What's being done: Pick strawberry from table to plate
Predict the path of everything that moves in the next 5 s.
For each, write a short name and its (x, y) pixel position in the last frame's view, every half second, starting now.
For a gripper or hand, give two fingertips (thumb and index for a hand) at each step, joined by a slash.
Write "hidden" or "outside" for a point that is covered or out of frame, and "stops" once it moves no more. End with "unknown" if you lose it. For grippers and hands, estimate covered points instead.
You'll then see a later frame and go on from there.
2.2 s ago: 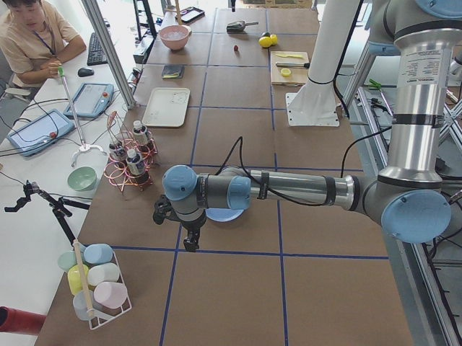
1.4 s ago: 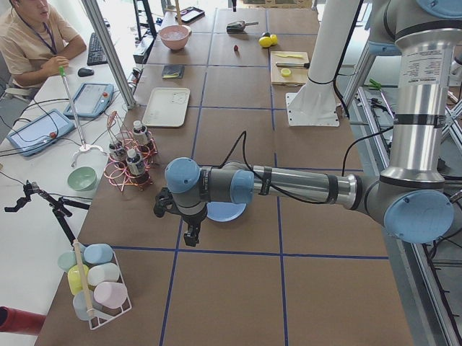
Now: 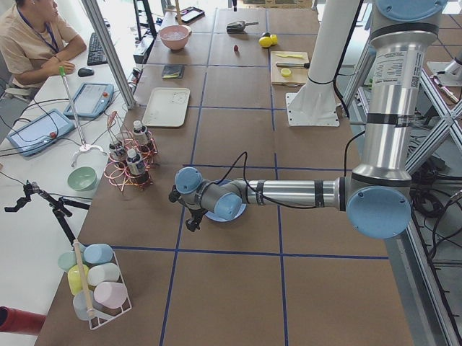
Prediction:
blue plate: (225, 201) (225, 201) (225, 201) (225, 201) (225, 201) (224, 175) (224, 147) (225, 124) (230, 110) (232, 104) (232, 104)
robot's left gripper: (198, 228)/(211, 210) (202, 226)/(213, 208) (207, 225)/(218, 207) (210, 227)/(220, 211) (211, 227)/(219, 213) (215, 216)/(216, 214) (214, 175)/(214, 174) (224, 135)/(224, 134) (233, 117)/(233, 116) stops

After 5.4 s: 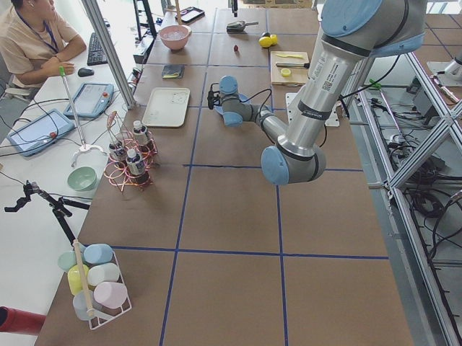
red strawberry: (236, 48) (236, 48) (236, 48) (236, 48) (236, 48) (236, 48) (236, 50) (233, 57) (231, 65) (230, 76) (231, 89)
robot's left gripper: (230, 118)/(230, 108) (228, 115)/(228, 104) (228, 116)/(228, 104) (228, 117)/(228, 105) (228, 117)/(228, 105) (229, 117)/(229, 105) (229, 117)/(229, 105) (229, 116)/(229, 104) (227, 119)/(227, 107) (216, 141)/(220, 128) (207, 165)/(214, 153)
robot's right gripper: (236, 21)/(234, 17) (237, 33)/(236, 28) (237, 47)/(238, 42) (238, 52)/(239, 46) (237, 55)/(238, 49) (235, 55)/(236, 50) (235, 54)/(235, 52) (234, 54)/(235, 52) (229, 66)/(230, 64) (229, 83)/(232, 82) (229, 101)/(231, 99)

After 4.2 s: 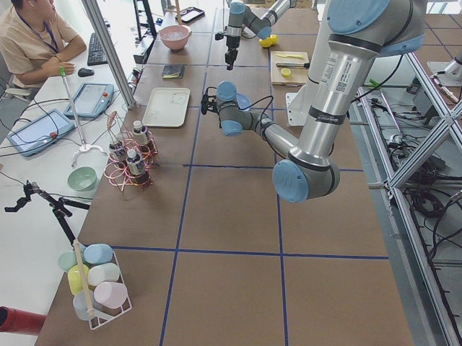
red strawberry: (230, 68) (231, 81) (232, 95) (232, 104) stops
robot's left gripper: (222, 126)/(224, 113) (212, 152)/(218, 140) (206, 168)/(213, 156) (206, 169)/(214, 156) (206, 169)/(214, 157) (206, 169)/(214, 157) (206, 169)/(214, 157) (203, 176)/(211, 163) (183, 203)/(194, 190) (181, 214)/(190, 196) (196, 234)/(206, 210)
robot's right gripper: (228, 73)/(230, 71) (229, 90)/(232, 88) (230, 105)/(233, 103) (231, 108)/(234, 106) (231, 109)/(234, 107) (231, 110)/(233, 107) (229, 110)/(235, 104) (227, 94)/(234, 88) (229, 57)/(232, 51) (229, 26)/(229, 20) (235, 13)/(234, 8)

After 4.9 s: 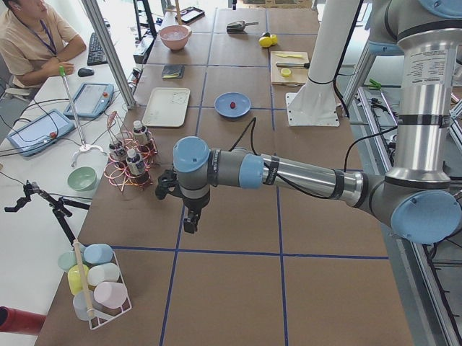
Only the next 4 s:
hand on the left: (69, 63)/(74, 69) (69, 63)/(74, 69) (69, 63)/(74, 69) (69, 63)/(74, 69) (69, 63)/(74, 69) (66, 65)/(70, 71) (63, 66)/(66, 72) (62, 67)/(65, 74) (60, 68)/(64, 76)
robot's left gripper: (194, 229)/(203, 206) (203, 248)/(211, 223) (208, 243)/(212, 218) (214, 240)/(221, 215) (214, 240)/(222, 215) (208, 236)/(216, 211) (211, 242)/(218, 217) (210, 247)/(217, 222) (209, 248)/(215, 223)

